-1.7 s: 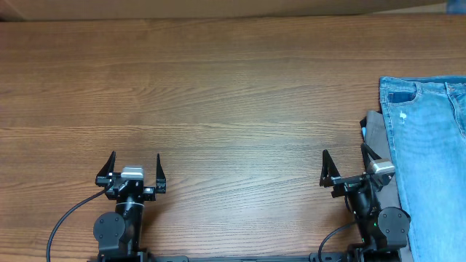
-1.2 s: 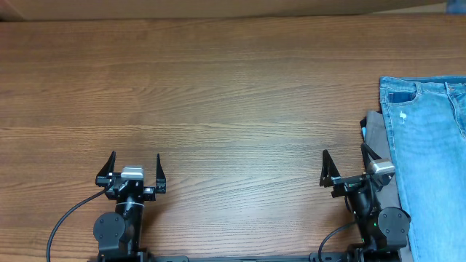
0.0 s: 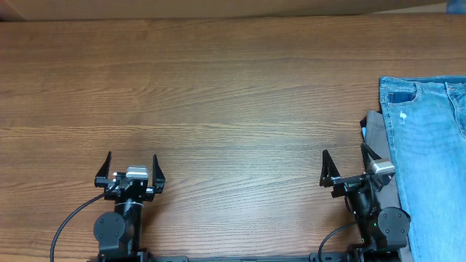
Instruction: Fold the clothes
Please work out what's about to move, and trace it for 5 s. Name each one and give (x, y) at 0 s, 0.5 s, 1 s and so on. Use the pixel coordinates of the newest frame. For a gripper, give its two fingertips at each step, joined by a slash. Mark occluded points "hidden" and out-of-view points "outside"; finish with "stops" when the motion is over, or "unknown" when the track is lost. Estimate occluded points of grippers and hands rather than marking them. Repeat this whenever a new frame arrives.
robot's left gripper: (113, 152)/(154, 155) (133, 146)/(173, 157) (131, 131)/(172, 145) (133, 96)/(170, 102) (139, 93)/(175, 98) (169, 91)/(204, 104) (168, 91)/(204, 104) (169, 92)/(205, 104) (171, 92)/(206, 103) stops
robot's right gripper: (326, 151)/(363, 145) (332, 147)/(367, 142) (334, 135)/(369, 138) (334, 111)/(371, 120) (357, 89)/(387, 107) (364, 76)/(384, 94) (369, 92)/(391, 107) (381, 98)/(402, 110) (380, 101)/(401, 111) (389, 106)/(395, 108) (400, 93)/(401, 93)

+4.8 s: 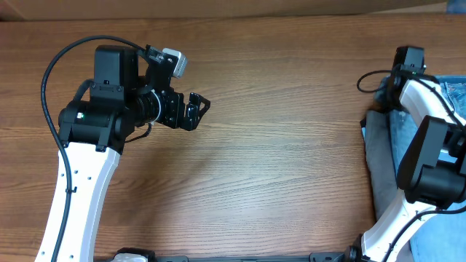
blue jeans: (433, 164) (442, 153) (438, 129) (335, 144) (291, 152) (273, 154) (273, 154) (273, 154) (239, 147) (183, 137) (177, 136)
robot's left gripper: (173, 93)/(208, 104) (174, 94)/(208, 105) (144, 84)/(182, 91) (51, 51)/(110, 53) (28, 71)/(94, 70) (130, 54)/(166, 56) (176, 67)/(198, 70) (176, 72)/(190, 74) (144, 64)/(144, 64) (25, 71)/(32, 67) (31, 61)/(60, 46)
robot's right gripper: (395, 99)/(396, 100) (425, 71)/(426, 71) (440, 28)/(441, 29) (216, 34)/(230, 29) (215, 45)/(262, 32) (320, 31)/(376, 29) (300, 60)/(353, 58) (298, 65)/(349, 64) (303, 62)/(354, 65) (307, 62)/(357, 68) (361, 62)/(400, 86)

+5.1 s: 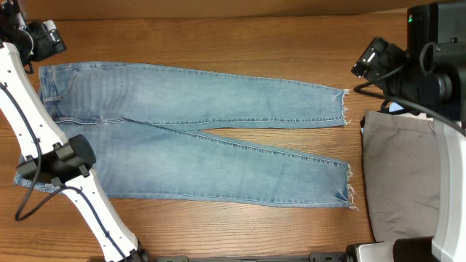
robot's left gripper: (30, 58)/(64, 42) outside/(13, 40) (9, 164)/(39, 130) (26, 194)/(46, 159) (18, 196)/(36, 160) (18, 198)/(36, 162) (30, 199)/(45, 169) (51, 199)/(60, 181) (52, 193)/(56, 183) (53, 189)/(54, 186) (38, 182)/(39, 180)
robot's right gripper: (361, 65)/(397, 90) (356, 83)/(395, 108) (334, 125)/(367, 143) (334, 191)/(351, 207) (333, 199)/(342, 211) (336, 205)/(336, 205) (343, 188)/(343, 188) (343, 188)/(343, 188) (343, 188)/(343, 188) (344, 187)/(344, 187) (357, 166)/(357, 166)

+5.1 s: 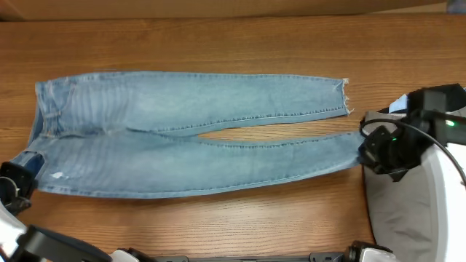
blue jeans: (175, 132) (174, 138) (171, 136) (168, 133) (166, 132) (164, 132) (164, 129) stops
robot's left gripper: (33, 183)/(33, 182) outside outside (21, 126)/(24, 123) (28, 126)/(32, 123) (26, 114)/(32, 109) (28, 117)/(38, 108) (25, 126)/(50, 105) (26, 132)/(51, 113) (31, 128)/(54, 113) (48, 120)/(51, 118)
robot's right gripper: (362, 160)/(362, 160) (384, 149)/(384, 149) (379, 121)/(379, 121) (346, 92)/(346, 92) (342, 98)/(342, 98) (344, 88)/(344, 88) (336, 81)/(337, 81) (337, 71)/(337, 72) (337, 74)/(337, 74) stops

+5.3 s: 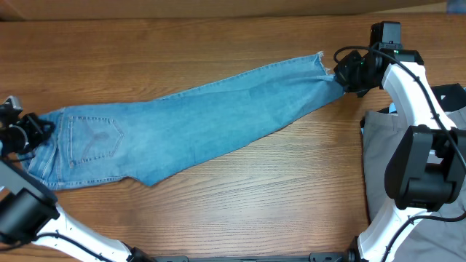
blue jeans: (165, 128) (163, 130) (165, 134) (167, 133) (167, 133) (166, 134) (162, 130) (157, 133) (160, 137) (169, 138) (178, 140)
robot's left gripper: (51, 124)/(52, 124) (12, 144)/(12, 144) (8, 174)/(17, 162) outside/(15, 141) (25, 140)/(39, 124) (48, 131)/(48, 130) (17, 130)/(17, 128) (4, 154)/(5, 152) (8, 159)/(9, 157) (34, 198)/(35, 197) (31, 205)/(32, 202)
robot's right gripper: (336, 78)/(337, 79) (337, 82)/(337, 82) (337, 75)/(337, 75) (337, 75)/(337, 75) (337, 77)/(338, 78) (337, 79)/(338, 79) (337, 82)/(338, 82) (339, 75)/(339, 75) (347, 65)/(347, 66) (338, 57)/(339, 57) (324, 52)/(325, 53)

